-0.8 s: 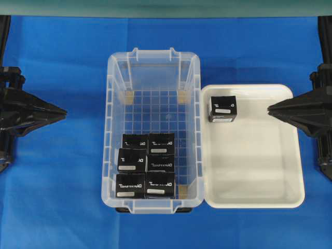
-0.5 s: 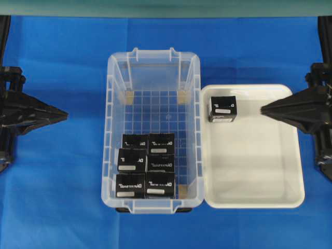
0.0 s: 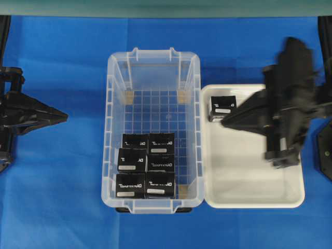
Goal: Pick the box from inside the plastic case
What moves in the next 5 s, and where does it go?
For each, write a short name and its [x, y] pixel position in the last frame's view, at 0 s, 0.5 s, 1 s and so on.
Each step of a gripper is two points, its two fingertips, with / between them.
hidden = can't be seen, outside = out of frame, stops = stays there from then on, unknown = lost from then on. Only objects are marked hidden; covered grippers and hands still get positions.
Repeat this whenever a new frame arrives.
black box with white label: [132, 160] [132, 160] [132, 160] [132, 160] [132, 160] [132, 159] [133, 151] [133, 147] [135, 142] [174, 105] [266, 105]
black box with barcode label: [130, 186] [130, 186] [130, 186] [130, 186] [130, 186] [131, 185] [131, 181] [131, 178] [131, 174] stops
robot's left gripper: [63, 113]/[63, 113] [64, 114]/[64, 114] [63, 113]/[63, 113] [58, 112]/[58, 112] [57, 113]/[57, 113] [55, 113]/[55, 113] [55, 112]/[55, 112] [55, 113]/[55, 113] [53, 112]/[53, 112] [52, 111]/[52, 111] [53, 108]/[53, 108]
robot's right gripper: [230, 124]/[230, 124] [179, 141]/[179, 141] [145, 149]/[145, 145] [136, 168]/[134, 129] [131, 174]/[130, 137] [129, 180]/[127, 143] [130, 172]/[129, 136] [132, 166]/[131, 135] [132, 157]/[132, 134] [172, 121]/[172, 93] [269, 120]/[267, 93]

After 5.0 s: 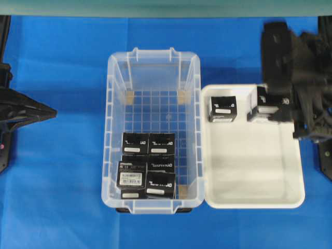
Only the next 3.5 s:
black box with white label: [266, 105] [264, 125] [252, 114] [248, 110] stops
robot's left gripper: [53, 108]/[53, 108] [53, 105]/[53, 105] [52, 104]/[52, 104] stops
robot's right gripper: [268, 120]/[266, 93] [268, 138]/[267, 116] [255, 130]/[253, 110] [248, 121]/[249, 101] [247, 121]/[245, 101] [244, 125]/[243, 94] [246, 99]/[249, 61] [275, 86]/[282, 38]

